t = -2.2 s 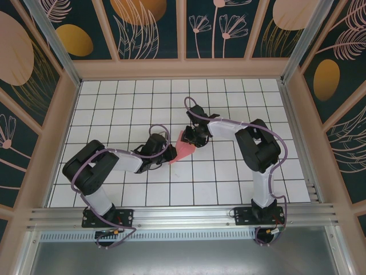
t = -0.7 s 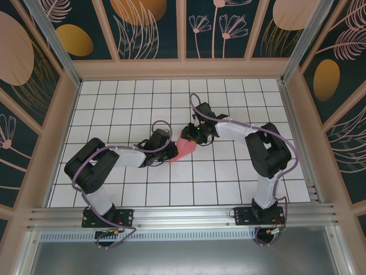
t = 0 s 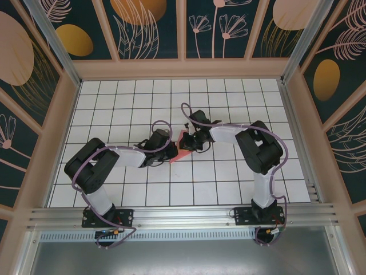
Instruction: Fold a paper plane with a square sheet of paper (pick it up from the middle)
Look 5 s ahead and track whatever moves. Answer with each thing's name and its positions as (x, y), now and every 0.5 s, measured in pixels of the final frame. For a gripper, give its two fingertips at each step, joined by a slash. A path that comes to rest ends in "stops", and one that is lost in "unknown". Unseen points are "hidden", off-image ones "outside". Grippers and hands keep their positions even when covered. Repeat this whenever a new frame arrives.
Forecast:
robot's right gripper: (180, 149)/(181, 149) (187, 141)/(188, 141) (181, 146)/(182, 146) (189, 138)/(189, 139) (198, 128)/(198, 128) (182, 142)/(183, 142) (183, 144)/(184, 144) stops

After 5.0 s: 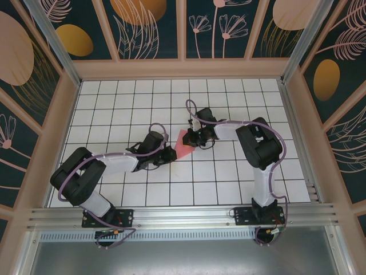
robot's left gripper: (175, 156)/(176, 156) (173, 159)/(175, 158) (171, 161)/(173, 161) (175, 146)/(176, 146) (179, 150)/(179, 150) (178, 154)/(178, 153) (172, 161)/(172, 161) (173, 155)/(173, 155) stops

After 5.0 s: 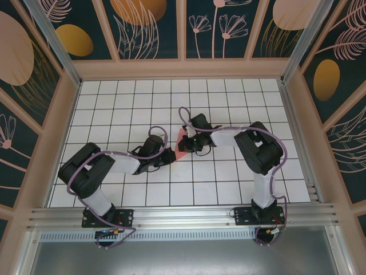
pink folded paper: (185, 143) (185, 143) (185, 143) (185, 143) (184, 144) (183, 144) (183, 143) (181, 139) (178, 132) (177, 127) (162, 123)
robot's left gripper: (175, 157)/(175, 157) (174, 158)/(175, 157) (175, 157)/(175, 157) (171, 147)/(178, 145) (162, 146)/(174, 142) (159, 147)/(174, 142) (155, 149)/(171, 142) (155, 149)/(168, 141) (168, 142)/(175, 137) (173, 138)/(174, 136) (168, 134)/(168, 133)
robot's right gripper: (179, 150)/(179, 150) (187, 140)/(187, 140) (197, 125)/(197, 126) (192, 129)/(197, 132) (187, 138)/(193, 141) (185, 137)/(190, 140) (180, 137)/(184, 140) (180, 139)/(180, 139) (177, 127)/(177, 127) (175, 127)/(176, 128) (185, 121)/(192, 126)

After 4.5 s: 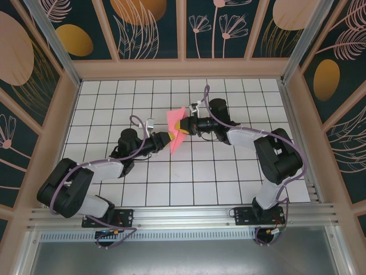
pink folded paper: (177, 127) (162, 123) (152, 120) (160, 126) (167, 131) (168, 131) (169, 132) (173, 134) (177, 136) stops
robot's left gripper: (173, 138)/(174, 136) (168, 134)/(169, 134) (151, 128)/(153, 128) (161, 134)/(167, 134) (160, 127)/(171, 124) (150, 134)/(161, 130) (151, 134)/(161, 130) (164, 133)/(169, 130) (172, 140)/(175, 139) stops
robot's right gripper: (175, 127)/(176, 127) (185, 121)/(191, 126) (201, 128)/(214, 134) (207, 131)/(220, 137) (194, 139)/(198, 141) (171, 142)/(172, 142) (173, 148)/(173, 148) (185, 153)/(185, 153) (187, 154)/(187, 154) (188, 156)/(188, 156) (191, 158)/(191, 158)

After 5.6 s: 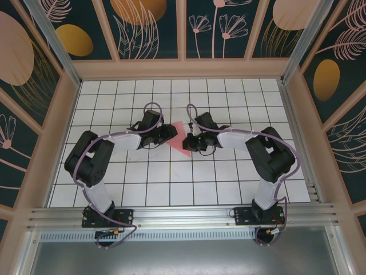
pink folded paper: (177, 137) (177, 138) (184, 141) stops
robot's left gripper: (170, 137)/(176, 133) (158, 135)/(167, 129) (149, 140)/(163, 131) (159, 144)/(170, 135) (171, 153)/(180, 145) (176, 150)/(183, 143) (181, 145)/(183, 143) stops
robot's right gripper: (183, 147)/(184, 148) (183, 150)/(184, 150) (189, 145)/(194, 145) (189, 142)/(193, 143) (192, 144)/(195, 146) (192, 144)/(195, 146) (191, 142)/(197, 145) (192, 142)/(199, 139) (187, 151)/(194, 144) (187, 152)/(191, 147) (187, 150)/(190, 147)

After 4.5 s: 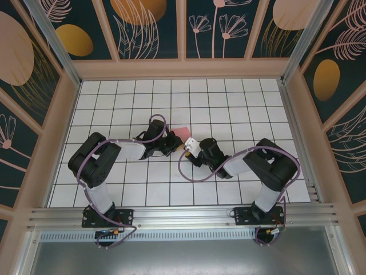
robot's left gripper: (182, 144)/(183, 143) (182, 144)/(183, 143) (177, 140)/(180, 136) (169, 141)/(173, 137) (171, 141)/(174, 137) (175, 142)/(177, 139) (177, 144)/(179, 143) stops
robot's right gripper: (187, 152)/(191, 147) (187, 151)/(190, 147) (186, 151)/(187, 151) (185, 150)/(185, 150) (182, 150)/(182, 150) (182, 150)/(182, 150) (184, 148)/(184, 148) (184, 150)/(185, 150) (184, 150)/(184, 150) (184, 148)/(186, 149) (186, 152)/(188, 152)

